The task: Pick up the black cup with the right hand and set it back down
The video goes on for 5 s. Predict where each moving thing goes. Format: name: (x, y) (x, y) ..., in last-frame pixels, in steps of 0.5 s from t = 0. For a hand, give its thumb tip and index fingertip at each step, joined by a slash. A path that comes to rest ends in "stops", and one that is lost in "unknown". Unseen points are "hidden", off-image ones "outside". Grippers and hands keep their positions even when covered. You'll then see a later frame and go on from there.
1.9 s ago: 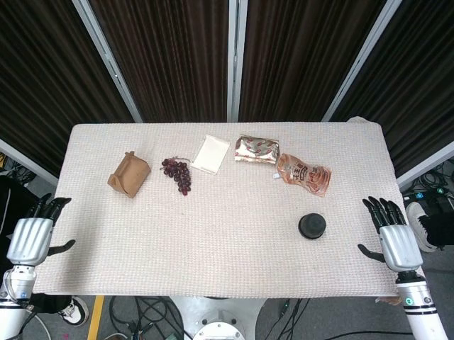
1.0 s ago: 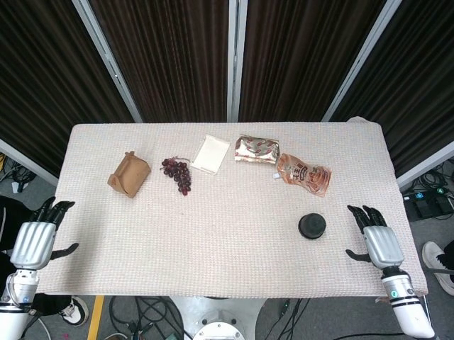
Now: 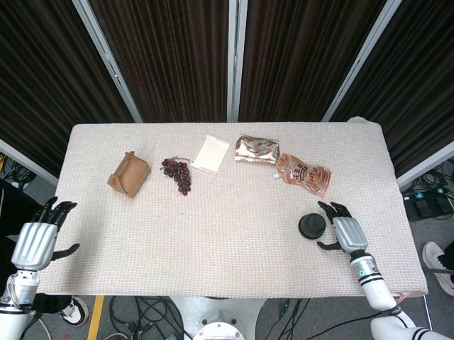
black dice cup: (313, 225) (313, 225) (312, 225) (312, 224) (313, 212) (317, 196) (314, 207) (307, 205) (307, 211) (310, 194) (304, 195)
black round dice tray: (311, 226) (311, 226) (311, 226) (310, 224) (311, 213) (314, 196) (313, 208) (305, 206) (306, 212) (308, 195) (303, 196)
left robot hand: (79, 245)/(77, 203) (78, 245)/(76, 204) (78, 246)/(76, 205) (78, 246)/(76, 206) (79, 246)/(78, 207) (79, 246)/(78, 207) (82, 248)/(81, 209) (84, 249)/(84, 210) (85, 249)/(85, 210) stops
right robot hand: (317, 243)/(318, 202) (314, 242)/(315, 210) (311, 240)/(312, 210) (309, 238)/(310, 209) (308, 228)/(311, 198) (310, 213)/(314, 177) (312, 222)/(310, 191) (303, 222)/(302, 188) (307, 226)/(300, 195) (305, 213)/(304, 174) (302, 212)/(299, 179)
human hand: outside outside outside outside outside (6, 177)/(13, 178) (3, 204)/(6, 208) (1, 188)/(3, 189) (7, 169)/(12, 171) (4, 212)/(9, 212) (5, 200)/(10, 195)

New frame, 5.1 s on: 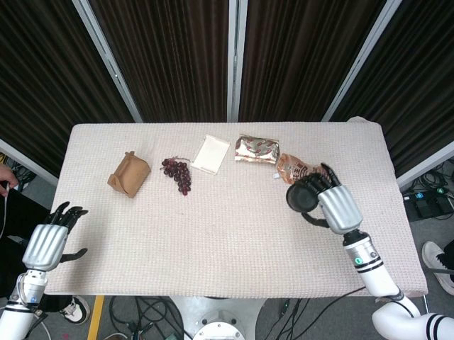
black dice cup: (303, 196) (294, 220) (269, 212) (260, 220) (303, 205) (309, 208) (304, 217) (304, 224) (303, 224) (303, 222) (318, 215)
black round dice tray: (302, 198) (294, 221) (268, 214) (260, 221) (302, 206) (307, 209) (303, 219) (302, 225) stops
right robot hand: (302, 213)/(297, 181) (298, 234)/(286, 206) (274, 227)/(260, 200) (265, 234)/(250, 206) (303, 220)/(297, 190) (309, 222)/(303, 193) (304, 231)/(297, 204) (304, 238)/(296, 208) (306, 236)/(299, 204) (305, 235)/(299, 207) (318, 228)/(316, 201)
human hand: (6, 195)/(11, 188) (12, 174)/(18, 171) (4, 225)/(7, 217) (1, 196)/(6, 188) (6, 178)/(11, 178) (1, 227)/(6, 222) (9, 196)/(14, 191) (12, 176)/(16, 174) (9, 208)/(14, 204) (10, 196)/(14, 192) (12, 174)/(18, 172)

